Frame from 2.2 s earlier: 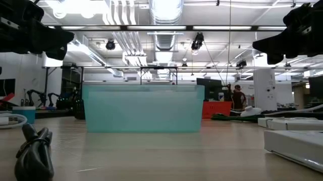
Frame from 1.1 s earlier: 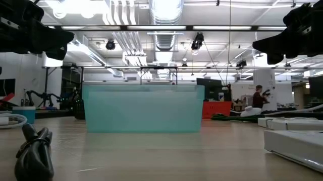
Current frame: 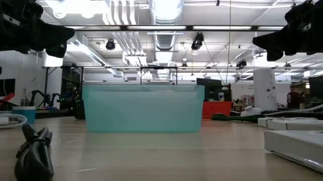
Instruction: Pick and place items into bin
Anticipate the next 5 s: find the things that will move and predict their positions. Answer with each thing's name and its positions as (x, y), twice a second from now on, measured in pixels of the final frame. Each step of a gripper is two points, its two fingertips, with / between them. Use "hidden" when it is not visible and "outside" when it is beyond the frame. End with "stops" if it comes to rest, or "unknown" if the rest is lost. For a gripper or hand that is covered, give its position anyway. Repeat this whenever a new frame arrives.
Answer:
robot's left gripper: (74, 39)/(74, 39) (82, 31)/(79, 28) (93, 18)/(86, 12) (100, 20)/(95, 15) (103, 21)/(98, 18) stops
robot's right gripper: (252, 41)/(252, 41) (251, 30)/(248, 33) (247, 28)/(243, 32) (244, 25)/(241, 29) (240, 30)/(237, 35) (224, 32)/(221, 36) (218, 48)/(217, 51) (238, 70)/(228, 72) (258, 77)/(242, 77) (265, 81)/(248, 80) (258, 75)/(243, 74)

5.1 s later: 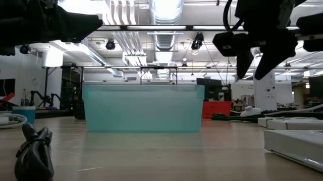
white and green product box: (295, 124) (295, 124) (295, 124) (295, 124) (297, 124) (298, 124) (280, 104) (262, 84) (230, 75) (204, 68) (191, 60)
robot's right gripper: (254, 80)/(240, 80) (268, 108)/(255, 108) (276, 113)/(267, 113) (281, 121)/(266, 121) (279, 130)/(273, 130) (270, 127)/(270, 127) (260, 120)/(260, 120) (238, 84)/(238, 84) (215, 73)/(215, 73) (192, 67)/(192, 67) (188, 66)/(188, 66)

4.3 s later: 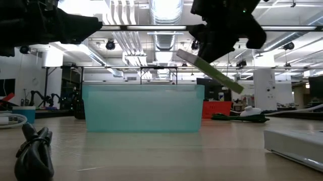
white and green product box: (210, 71) (196, 63) (183, 56) (169, 48) (169, 48) (169, 47) (169, 46) (168, 34) (167, 27) stops
robot's left gripper: (103, 24)/(98, 21) (103, 24)/(98, 21) (103, 24)/(98, 21) (103, 24)/(99, 22) (106, 30)/(101, 29) (110, 26)/(105, 24) (119, 32)/(115, 31) (142, 24)/(142, 23) (153, 20)/(157, 17) (159, 26)/(166, 24) (160, 26)/(161, 25)
robot's right gripper: (197, 68)/(197, 68) (190, 66)/(190, 66) (179, 61)/(179, 61) (171, 45)/(171, 45) (173, 44)/(173, 44) (174, 44)/(174, 44) (173, 42)/(173, 42) (174, 32)/(174, 32) (174, 26)/(174, 26) stops

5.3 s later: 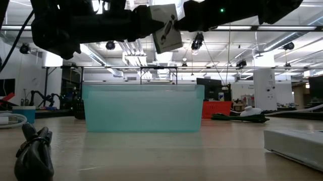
white and green product box: (165, 29) (157, 30) (149, 36) (144, 40) (144, 43) (139, 45) (134, 48) (131, 50) (130, 54) (125, 64) (114, 70)
robot's left gripper: (159, 27)/(160, 27) (152, 28)/(153, 28) (142, 33)/(142, 34) (140, 39)/(140, 40) (139, 39)/(140, 39) (138, 43)/(139, 43) (130, 44)/(130, 44) (128, 45)/(128, 45) (128, 46)/(128, 46) (127, 61)/(128, 61) (113, 65)/(113, 65)
robot's right gripper: (173, 26)/(175, 26) (172, 29)/(177, 28) (188, 28)/(187, 27) (207, 23)/(203, 24) (221, 20)/(218, 21) (220, 19)/(217, 20) (220, 19)/(217, 20) (218, 22)/(216, 23) stops

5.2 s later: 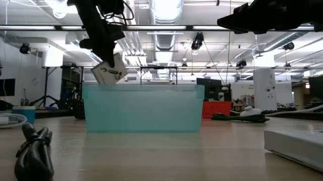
white and green product box: (109, 71) (103, 80) (97, 89) (90, 99) (86, 101) (87, 104) stops
robot's left gripper: (110, 65)/(111, 65) (104, 74)/(104, 74) (96, 82)/(97, 81) (86, 94)/(87, 94) (85, 94)/(86, 94) (82, 92)/(90, 91) (88, 73)/(96, 71) (106, 50)/(110, 46) (125, 33)/(124, 29) (124, 37)/(121, 34) (121, 41)/(118, 38)
robot's right gripper: (218, 23)/(216, 24) (218, 23)/(216, 24) (218, 23)/(216, 22) (211, 31)/(210, 31) (210, 32)/(209, 32) (210, 32)/(209, 32) (210, 32)/(209, 32) (210, 32)/(209, 32) (210, 32)/(209, 32) (217, 22)/(213, 25) (226, 42)/(219, 50)

